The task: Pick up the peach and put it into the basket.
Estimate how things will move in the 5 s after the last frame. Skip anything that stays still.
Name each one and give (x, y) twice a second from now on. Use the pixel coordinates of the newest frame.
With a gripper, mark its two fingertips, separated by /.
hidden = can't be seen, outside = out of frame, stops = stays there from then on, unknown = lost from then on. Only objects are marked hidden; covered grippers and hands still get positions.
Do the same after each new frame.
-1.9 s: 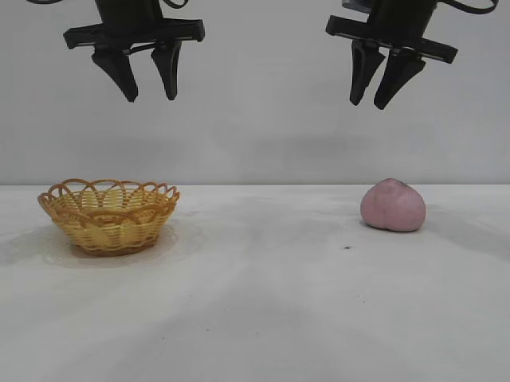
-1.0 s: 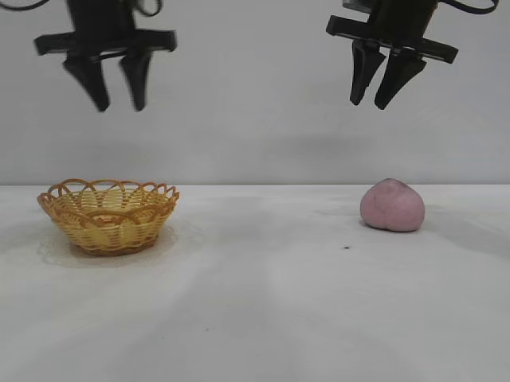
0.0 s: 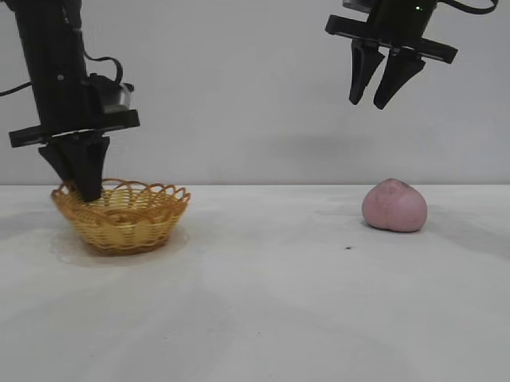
yellow wicker basket: (121, 216) (212, 150) (222, 201) (217, 208) (212, 215) (207, 222) stops
robot's left gripper: (138, 182)/(138, 182) (169, 208)/(169, 208) (146, 231)/(151, 227) (137, 243)/(158, 225) (117, 185)/(143, 166) (9, 149)/(34, 140) outside outside stops
robot's right gripper: (355, 111)/(370, 114) (357, 112)/(372, 115) (355, 111)/(369, 114) (354, 110)/(368, 114) (354, 110)/(368, 114) (351, 109)/(365, 113) (348, 108)/(362, 112) (348, 109)/(362, 112) (349, 109)/(364, 113) (357, 113)/(371, 117) (378, 124)/(393, 126)

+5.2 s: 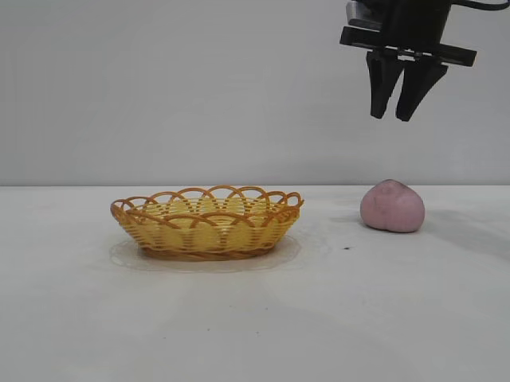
pink peach: (393, 207) (393, 207) (395, 211) (296, 189) (216, 183) (220, 209) stops
robot's right gripper: (379, 139)/(394, 141) (390, 181)/(407, 183) (352, 175)/(352, 175) (216, 134)/(216, 134) (206, 204)/(228, 207) (249, 80)/(275, 85) (448, 154)/(478, 159) outside outside stops

